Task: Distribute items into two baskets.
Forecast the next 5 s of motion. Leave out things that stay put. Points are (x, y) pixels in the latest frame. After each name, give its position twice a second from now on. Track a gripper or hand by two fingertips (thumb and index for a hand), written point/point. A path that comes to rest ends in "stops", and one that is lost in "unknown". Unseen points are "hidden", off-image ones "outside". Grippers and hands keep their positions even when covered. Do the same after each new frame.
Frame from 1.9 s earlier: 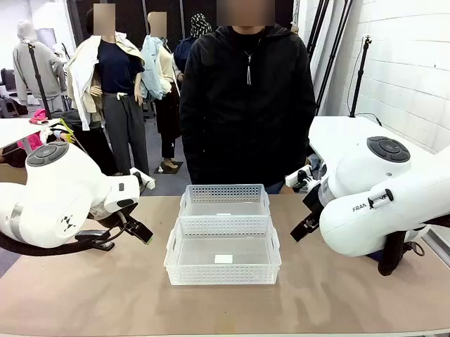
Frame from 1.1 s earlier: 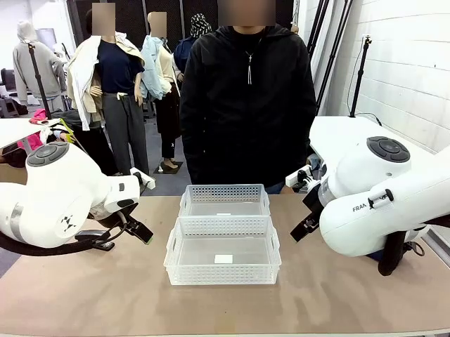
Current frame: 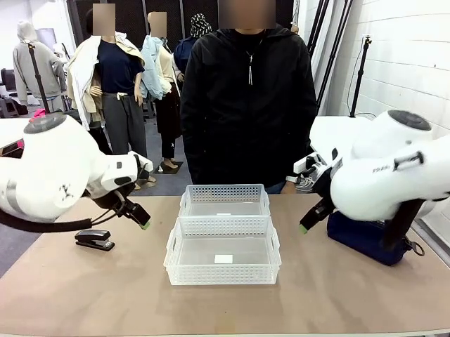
human hand: (280, 199)/(285, 209) (280, 199)/(285, 209) (280, 199)/(285, 209) (281, 197)/(285, 207) (275, 178)/(274, 183) (297, 101)/(306, 97) (316, 150)/(337, 154) (311, 174)/(337, 182) (308, 174)/(333, 182) (308, 175)/(334, 182) (311, 176)/(336, 185)
robot's left gripper: (145, 226)/(123, 213) (124, 196)/(106, 191) (62, 179)/(44, 182) (6, 175)/outside (0, 169)/outside outside stops
robot's right gripper: (324, 213)/(303, 228) (350, 194)/(333, 206) (385, 186)/(370, 192) (416, 176)/(404, 182) (419, 171)/(410, 178) (420, 164)/(411, 173) (417, 163)/(408, 171) (420, 164)/(410, 172) (420, 164)/(410, 172) (421, 164)/(411, 172) (406, 151)/(398, 164)

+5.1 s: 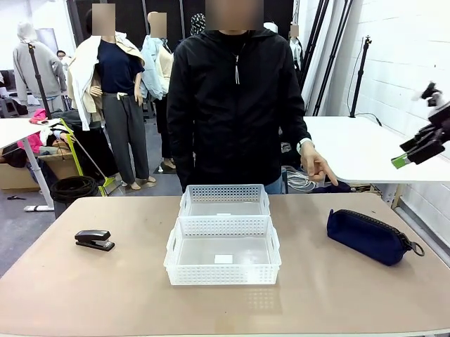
navy blue zippered pencil case: (368, 237) (368, 237) (368, 237) (368, 237) (368, 237) (368, 237) (368, 237) (368, 237) (368, 237) (391, 209) (403, 188)
human hand: (311, 176)/(337, 185) (313, 177)/(338, 186) (311, 178)/(336, 187) (311, 179)/(336, 190) (311, 179)/(335, 190) (310, 179)/(334, 190) (304, 180)/(326, 191) (281, 191)/(290, 201) (274, 192)/(281, 201) (239, 141)/(243, 145) (226, 136)/(231, 143)
robot's right gripper: (402, 150)/(394, 164) (378, 170)/(376, 185) (367, 192)/(366, 207) (369, 205)/(367, 219) (366, 218)/(364, 234) (364, 228)/(362, 245) (365, 231)/(363, 246) (365, 236)/(365, 243) (367, 239)/(366, 240) (385, 216)/(385, 217) (420, 171)/(420, 172)

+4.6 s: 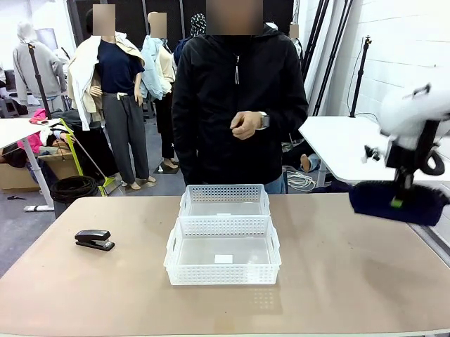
navy blue zippered pencil case: (397, 202) (405, 185) (413, 168) (419, 154) (416, 153) (399, 151) (382, 149) (362, 151) (336, 159) (314, 165) (296, 171)
human hand: (231, 128)/(233, 131) (225, 138)/(231, 146) (219, 149)/(228, 160) (214, 157)/(227, 171) stops
robot's right gripper: (394, 206)/(394, 207) (423, 165)/(423, 166) (420, 158)/(420, 159) (423, 160)/(423, 161) (423, 160)/(423, 161) (417, 155)/(417, 156) (387, 148)/(387, 149) (360, 154)/(361, 155) (336, 161)/(337, 162) (312, 169)/(313, 170) (294, 175)/(295, 176)

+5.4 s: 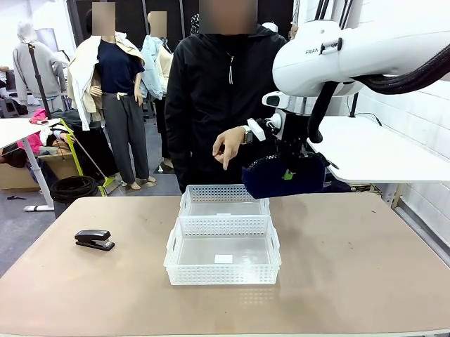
navy blue zippered pencil case: (285, 176) (271, 183) (271, 183) (267, 197) (276, 207) (290, 211) stops
human hand: (214, 155)/(225, 169) (214, 156)/(224, 166) (202, 149)/(217, 121) (200, 154)/(214, 128) (199, 156)/(213, 131) (200, 157)/(214, 132) (200, 159)/(214, 134) (202, 157)/(216, 133) (205, 155)/(219, 131) (210, 152)/(223, 141) (218, 149)/(229, 159)
robot's right gripper: (286, 178)/(287, 179) (273, 185)/(275, 186) (274, 185)/(275, 186) (258, 201)/(259, 203) (293, 213)/(294, 215) stops

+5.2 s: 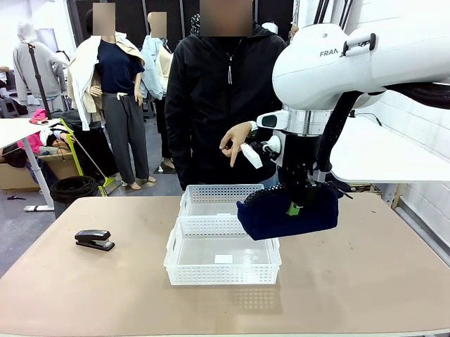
navy blue zippered pencil case: (288, 211) (288, 211) (288, 207) (285, 197) (267, 186) (249, 180) (234, 183) (227, 185) (225, 188) (225, 194) (227, 200)
robot's right gripper: (291, 214)/(292, 215) (291, 214)/(292, 215) (291, 214)/(292, 215) (288, 197)/(289, 199) (271, 185)/(272, 186) (251, 183)/(252, 184) (235, 184)/(236, 185) (228, 186)/(229, 187) (227, 187)/(228, 188) (228, 196)/(228, 197) (230, 201)/(230, 202)

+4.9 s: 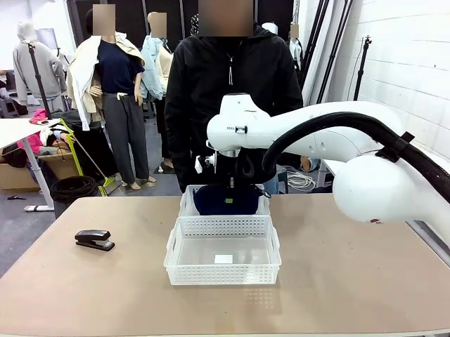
robot's right gripper: (230, 201)/(230, 202) (229, 203)/(229, 205) (229, 201)/(230, 207) (233, 187)/(234, 198) (234, 186)/(237, 196) (235, 185)/(237, 196) (235, 185)/(237, 196) (260, 174)/(261, 183) (301, 180)/(299, 189) (355, 179)/(347, 186) (366, 191)/(356, 192)

